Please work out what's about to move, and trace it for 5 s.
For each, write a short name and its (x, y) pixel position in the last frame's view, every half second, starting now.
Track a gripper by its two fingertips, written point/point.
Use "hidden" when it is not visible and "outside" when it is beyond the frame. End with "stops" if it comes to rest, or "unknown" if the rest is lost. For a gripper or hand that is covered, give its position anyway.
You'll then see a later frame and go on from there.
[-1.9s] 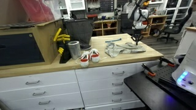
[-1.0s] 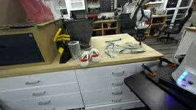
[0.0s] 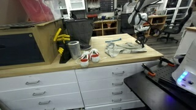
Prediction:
gripper: (143, 48)/(143, 48) (146, 49)/(146, 49) (146, 49)/(146, 49) (147, 50)/(147, 50) (149, 52)/(149, 52) (149, 53)/(148, 53) (149, 50)/(144, 53) (143, 48)/(135, 50) (142, 49)/(137, 51) (141, 50)/(140, 51) (141, 50)/(140, 51)

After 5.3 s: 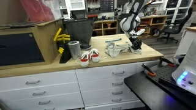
gripper: (141, 51)/(140, 51) (141, 51)/(140, 51) (143, 51)/(142, 51) (146, 52)/(145, 52) (150, 54)/(146, 55) (150, 54)/(140, 56) (149, 55)/(139, 56) (149, 55)/(139, 56) (149, 55)/(139, 56) (151, 51)/(141, 52) (149, 44)/(139, 44)

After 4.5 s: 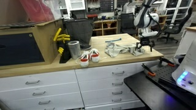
gripper: (151, 52)/(141, 53) (149, 45)/(139, 45) (141, 36)/(132, 36) (133, 33)/(125, 31) (127, 34)/(119, 32) (129, 34)/(120, 33) (128, 30)/(121, 32) (126, 29)/(119, 32) stops

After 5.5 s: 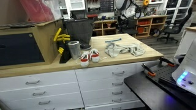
gripper: (126, 30)/(120, 32) (123, 35)/(117, 37) (121, 39)/(115, 41) (119, 41)/(114, 42) (117, 42)/(115, 43) (117, 43)/(116, 43) (118, 43)/(114, 44) (116, 45)/(116, 45) (113, 41)/(113, 41) (104, 35)/(103, 35) (102, 38)/(99, 39)

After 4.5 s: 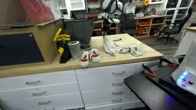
gripper: (104, 35)/(104, 35) (102, 38)/(99, 39) (110, 37)/(106, 40) (116, 41)/(113, 43) (117, 45)/(113, 48) (119, 48)/(114, 51) (116, 49)/(114, 50) (118, 48)/(115, 49) (122, 47)/(114, 50) (120, 51)/(115, 53) (116, 52)/(115, 52)

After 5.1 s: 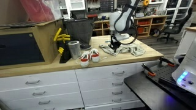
light grey cloth: (123, 50) (123, 50) (123, 50) (123, 50) (123, 50) (123, 50) (123, 50) (123, 49) (122, 50) (121, 53) (121, 53)
gripper: (115, 52)/(115, 52) (114, 52)/(114, 52) (110, 49)/(110, 49) (119, 48)/(114, 49) (122, 50)/(114, 53) (120, 54)/(116, 55) (117, 54)/(116, 54) (112, 52)/(112, 53) (105, 53)/(105, 54) (109, 51)/(106, 52) (120, 42)/(113, 43)

